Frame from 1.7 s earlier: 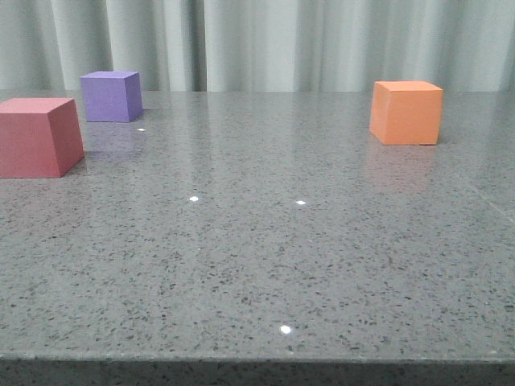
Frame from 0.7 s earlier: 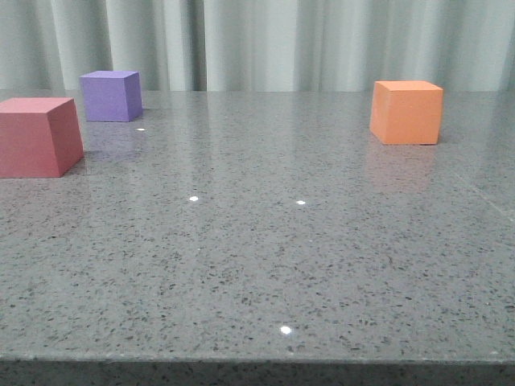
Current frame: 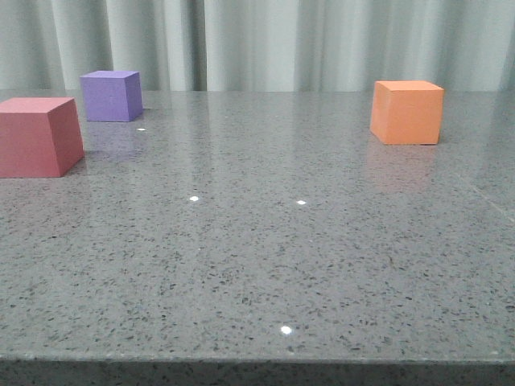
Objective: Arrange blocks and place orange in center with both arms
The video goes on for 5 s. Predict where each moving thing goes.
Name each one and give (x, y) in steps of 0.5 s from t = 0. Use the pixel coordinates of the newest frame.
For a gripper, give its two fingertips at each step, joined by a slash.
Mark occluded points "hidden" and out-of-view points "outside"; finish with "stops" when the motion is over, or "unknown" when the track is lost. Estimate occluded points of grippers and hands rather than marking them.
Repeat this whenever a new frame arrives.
orange block: (407, 112) (407, 112) (407, 112) (407, 112) (397, 99) (330, 74) (252, 93) (232, 110) stops
robot's right gripper: outside outside (449, 14)/outside (391, 54)/(446, 60) (389, 100)/(430, 103) (307, 43)/(348, 49) (222, 75)/(262, 80) (204, 97)/(257, 101) (252, 26)/(307, 29) outside outside

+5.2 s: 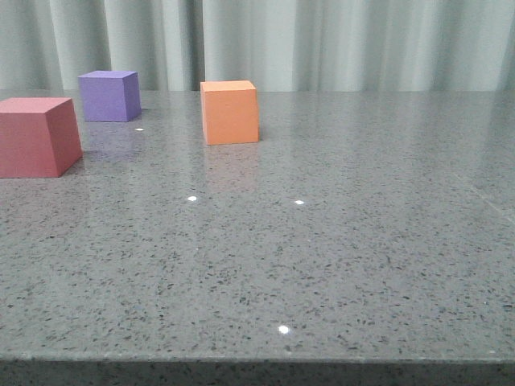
robot's left gripper: outside outside outside outside outside outside outside outside outside outside (187, 15)/(244, 0)

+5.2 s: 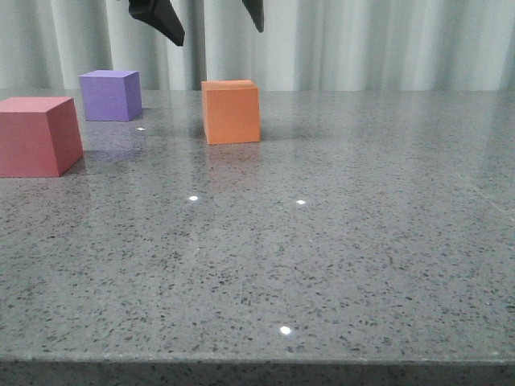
orange block: (231, 112) (231, 112) (231, 112) (230, 107) (210, 75) (119, 22) (57, 43) (76, 82) (82, 104) (81, 110) (80, 111)
robot's left gripper: (191, 27)/(248, 13) (199, 67)/(254, 57) (202, 85)/(254, 76) (214, 90)/(251, 83) (212, 39)/(248, 35) outside (41, 10)/(75, 3) (61, 56)/(93, 50) (69, 87)/(100, 81) (60, 88)/(109, 79) outside

